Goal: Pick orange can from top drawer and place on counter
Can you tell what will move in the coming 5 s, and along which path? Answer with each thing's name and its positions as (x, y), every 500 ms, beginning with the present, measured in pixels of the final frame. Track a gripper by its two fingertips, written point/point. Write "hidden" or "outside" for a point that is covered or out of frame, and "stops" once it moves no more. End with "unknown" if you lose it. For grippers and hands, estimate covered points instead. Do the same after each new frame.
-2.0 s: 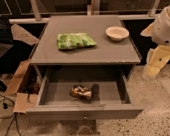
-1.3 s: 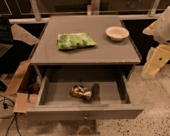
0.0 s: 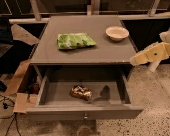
robot gripper: (132, 62)/(160, 35) (126, 66)/(152, 38) (112, 75)/(131, 44) (103, 81)/(117, 48) (101, 85)/(113, 52) (94, 93)/(104, 63) (87, 99)/(96, 71) (82, 97)/(94, 71) (77, 96)/(91, 71) (77, 95)/(92, 70) (77, 95)/(93, 72)

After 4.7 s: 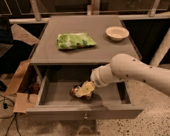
robot gripper: (77, 95)/(92, 71) (77, 95)/(93, 73) (76, 94)/(93, 73) (75, 94)/(92, 74) (75, 96)/(90, 76) (75, 98)/(90, 78) (75, 99)/(88, 81) (76, 96)/(85, 85) (78, 94)/(83, 87) (78, 94)/(83, 87) (78, 93)/(83, 85)

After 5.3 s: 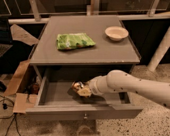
orange can: (82, 89) (84, 86) (87, 79) (89, 70) (92, 60) (94, 55) (94, 52) (93, 50) (94, 44) (95, 40) (96, 40)
robot gripper: (78, 92)/(83, 84) (81, 90)/(88, 80) (83, 84)/(90, 72) (85, 76)/(92, 63) (87, 66)/(95, 53) (90, 60)/(98, 48) (89, 57)/(99, 45) (89, 54)/(98, 44) (90, 48)/(99, 37) (92, 44)/(99, 33) (94, 44)/(100, 33)

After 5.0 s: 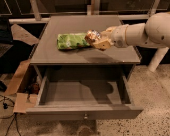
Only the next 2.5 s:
orange can: (96, 40) (97, 43) (97, 45) (98, 45) (98, 47) (98, 49)
robot gripper: (94, 44)/(100, 33) (94, 46)/(101, 36) (94, 49)/(102, 39) (94, 49)/(102, 39) (93, 52)/(107, 36) (92, 56)/(112, 34)

